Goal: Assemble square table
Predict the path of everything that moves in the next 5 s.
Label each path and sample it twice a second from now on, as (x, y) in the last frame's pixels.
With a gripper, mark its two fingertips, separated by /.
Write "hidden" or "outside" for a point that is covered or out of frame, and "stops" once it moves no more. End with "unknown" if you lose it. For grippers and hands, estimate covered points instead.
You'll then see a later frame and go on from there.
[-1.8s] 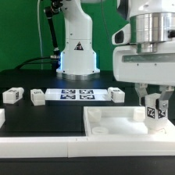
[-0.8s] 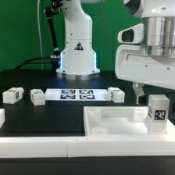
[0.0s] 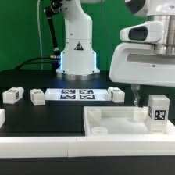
gripper: (145, 108)/(173, 110) (152, 108)/(167, 110) (153, 108)/(164, 111) (155, 107)/(160, 112) (150, 105)/outside (143, 107)/outside (149, 109)/outside (155, 109)/(170, 111) (151, 109)/(163, 113) (155, 110)/(160, 114) (149, 109)/outside

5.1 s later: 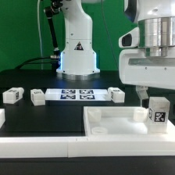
gripper: (149, 108)/outside (144, 109)/outside (147, 111)/(171, 112) (149, 111)/(163, 113) (150, 110)/(158, 113) (158, 109)/(157, 112) (163, 109)/(160, 111) (156, 107)/(172, 113) (145, 109)/(173, 113) (148, 110)/(168, 113) (149, 110)/(159, 113)

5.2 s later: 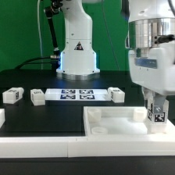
gripper: (152, 110)/(157, 113) (156, 110)/(153, 113) (156, 108)/(151, 115) (162, 85)/(160, 90) (161, 86)/(159, 91) (155, 75)/(162, 78) (150, 77)/(167, 79) (145, 79)/(173, 80) (143, 79)/(173, 79) (124, 86)/(148, 84) (121, 87)/(144, 85)

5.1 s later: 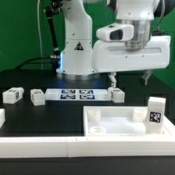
white table leg: (116, 95) (116, 95) (116, 95) (116, 95) (116, 93) (114, 87) (113, 82) (108, 73) (105, 71) (107, 74) (108, 75)
gripper: (119, 87)/(142, 85) (111, 89)/(133, 86) (113, 93)/(134, 93) (110, 93)/(132, 94) (106, 94)/(127, 95) (111, 95)/(120, 95) (109, 95)/(119, 95) (104, 69)/(115, 70) (100, 68)/(111, 68) (100, 66)/(113, 67) (103, 64)/(117, 64)

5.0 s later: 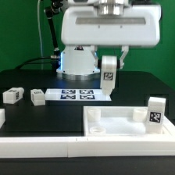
white table leg: (108, 75) (90, 75) (91, 80) (94, 93) (100, 101) (101, 106) (99, 108) (99, 111) (100, 114) (100, 114) (99, 114)
gripper: (103, 64)/(117, 64) (84, 65)/(99, 66) (83, 69)/(98, 70) (87, 83)/(102, 84) (94, 91)/(110, 93) (95, 96)/(110, 97) (92, 98)/(108, 99) (94, 103)/(108, 105) (92, 104)/(110, 106) (84, 103)/(118, 107) (73, 99)/(107, 102)

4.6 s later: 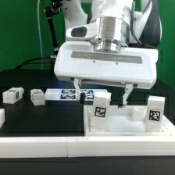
gripper: (84, 103)/(118, 107) (72, 97)/(107, 100) (80, 96)/(114, 97) (80, 106)/(114, 108) (89, 107)/(105, 108) (94, 105)/(105, 109) (104, 107)/(107, 110) (96, 104)/(107, 110) (87, 104)/(114, 110) (83, 105)/(118, 109) (93, 106)/(108, 109)

